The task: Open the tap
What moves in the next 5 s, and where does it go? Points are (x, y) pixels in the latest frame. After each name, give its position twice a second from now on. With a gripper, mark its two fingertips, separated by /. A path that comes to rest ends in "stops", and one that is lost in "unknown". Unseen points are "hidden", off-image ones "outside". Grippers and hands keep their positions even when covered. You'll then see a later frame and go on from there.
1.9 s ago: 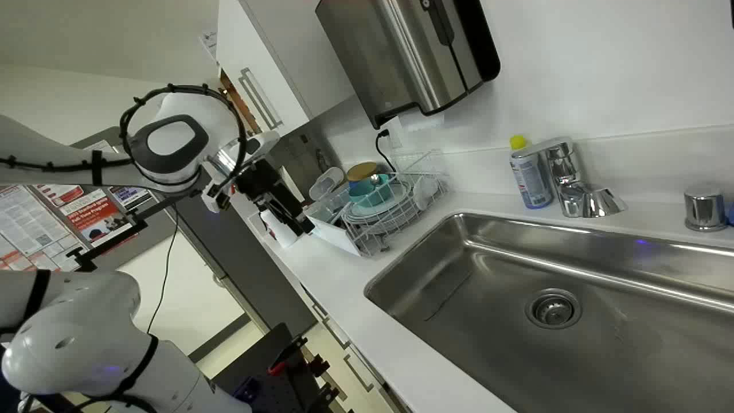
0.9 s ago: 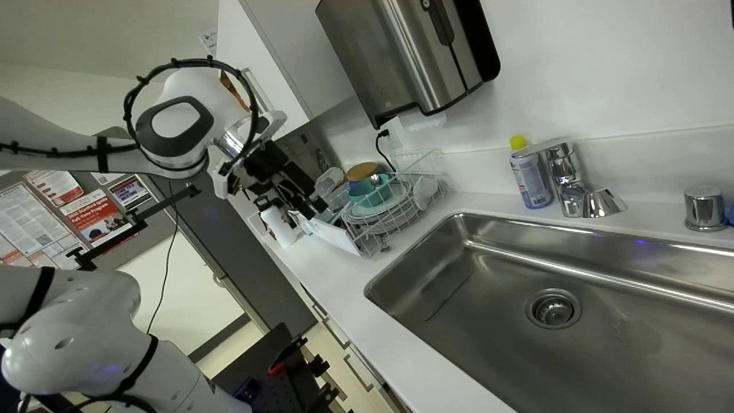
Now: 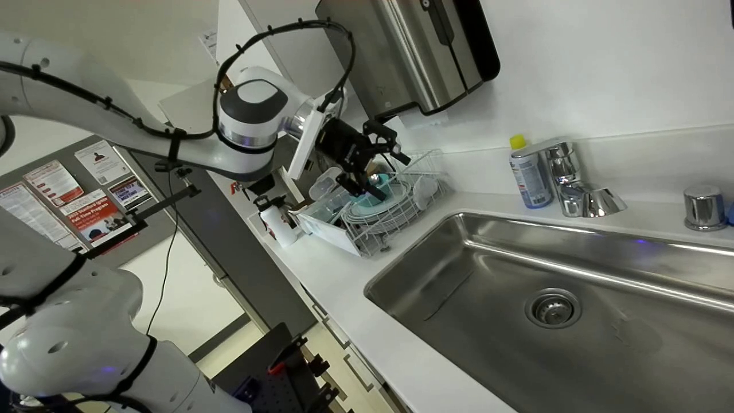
gripper: (409, 162)/(386, 196) (418, 157)/(395, 192) (436, 137)/(419, 178) (466, 114)/(458, 159) (480, 112)/(476, 157) (476, 119)/(473, 162) (486, 138)/(485, 180) (501, 147)/(501, 187) (501, 144)/(503, 183) (493, 129)/(500, 166) (507, 127)/(516, 163)

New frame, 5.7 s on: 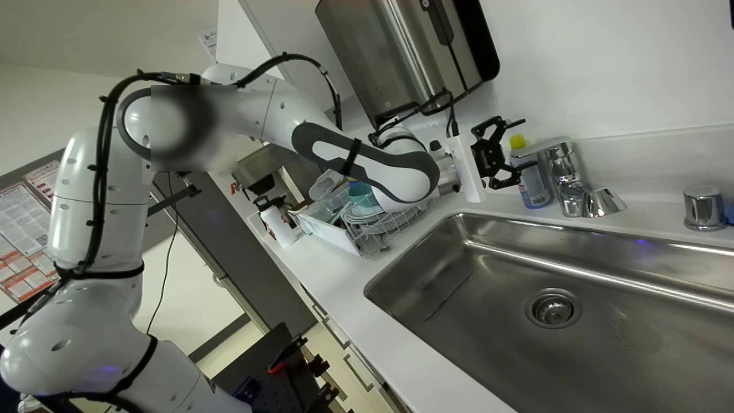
gripper: (522, 125)/(533, 162) (521, 126)/(530, 160) (529, 143)/(533, 156) (532, 150)/(533, 155) (533, 146)/(533, 151) (532, 144)/(532, 149) (522, 140)/(522, 145) (525, 132)/(524, 137) (523, 124)/(519, 142) (519, 110)/(511, 151) (511, 114)/(503, 155)

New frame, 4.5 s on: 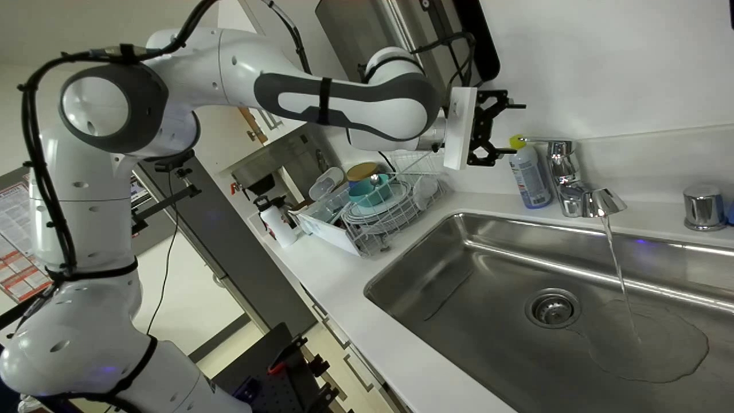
gripper: (519, 111)/(512, 150) (512, 114)/(504, 155) (518, 122)/(511, 156) (525, 138)/(522, 149) (527, 137)/(526, 140) (529, 133)/(528, 137) (530, 131)/(529, 135) (530, 130)/(529, 134) (531, 130)/(530, 134) (531, 130)/(529, 134) (533, 116)/(524, 142)

